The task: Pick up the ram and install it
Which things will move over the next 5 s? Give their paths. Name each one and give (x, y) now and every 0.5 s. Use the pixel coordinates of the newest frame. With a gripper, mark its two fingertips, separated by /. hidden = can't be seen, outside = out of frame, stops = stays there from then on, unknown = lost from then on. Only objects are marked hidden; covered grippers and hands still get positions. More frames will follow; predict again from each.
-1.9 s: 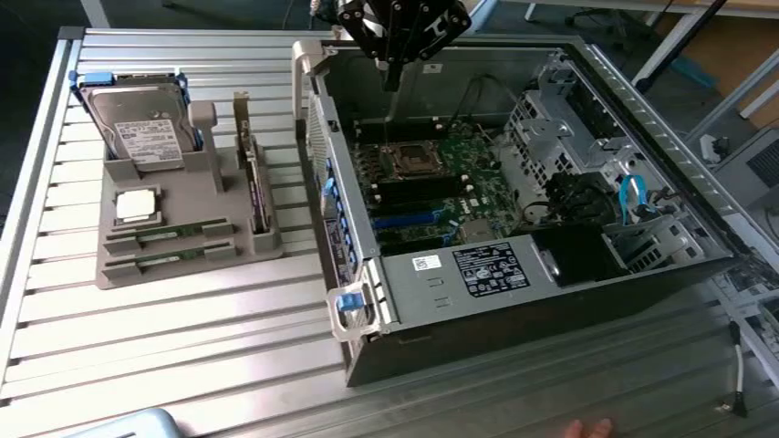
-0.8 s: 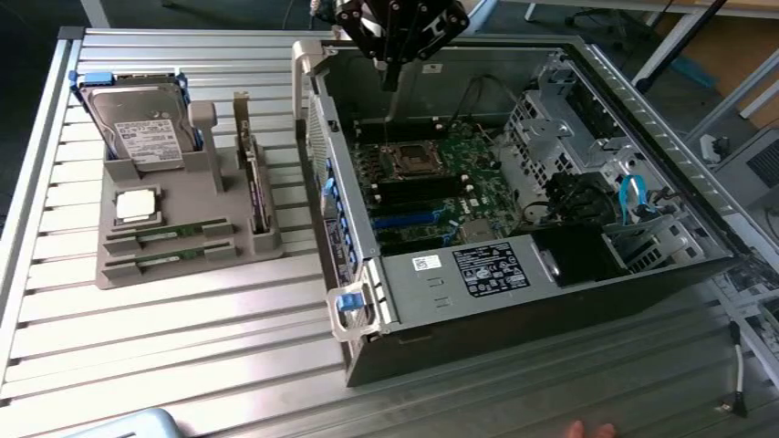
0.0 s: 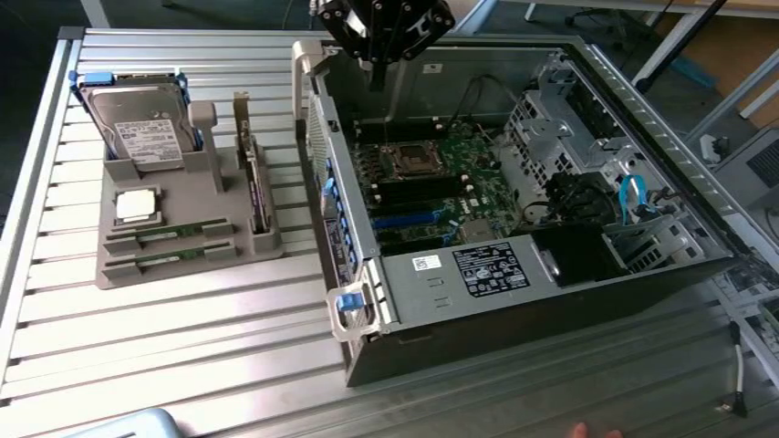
black robot gripper: (372, 90)/(380, 90) (365, 91)/(372, 91) (357, 91)/(364, 91) (349, 91)/(356, 91) (341, 91)/(348, 91) (328, 92)/(335, 92) (318, 92)/(326, 92) (311, 92)/(318, 92) (303, 93)/(311, 93) (293, 93)/(300, 93) (279, 94)/(287, 94)

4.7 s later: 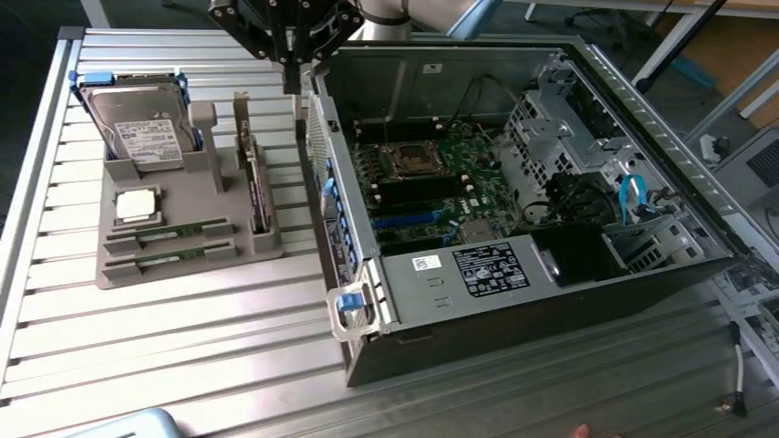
black robot gripper: (288, 94)/(296, 94) (272, 94)/(281, 94) (257, 94)/(266, 94) (243, 95)/(251, 95) (229, 95)/(238, 95) (217, 96)/(225, 96) (203, 96)/(212, 96) (188, 96)/(198, 96) (175, 96)/(184, 96) (162, 97)/(171, 97) (148, 97)/(158, 97)

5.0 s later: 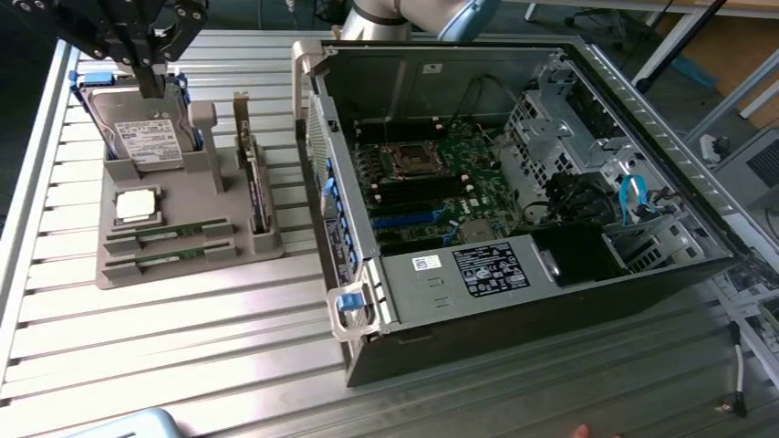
black robot gripper: (148, 97)/(158, 97) (138, 97)/(148, 97) (135, 97)/(145, 97) (131, 97)/(141, 97) (129, 98)/(138, 98) (128, 99)/(138, 99) (127, 101)/(138, 101) (127, 104)/(138, 104) (127, 107)/(138, 107) (127, 112)/(138, 112) (126, 114)/(137, 114)

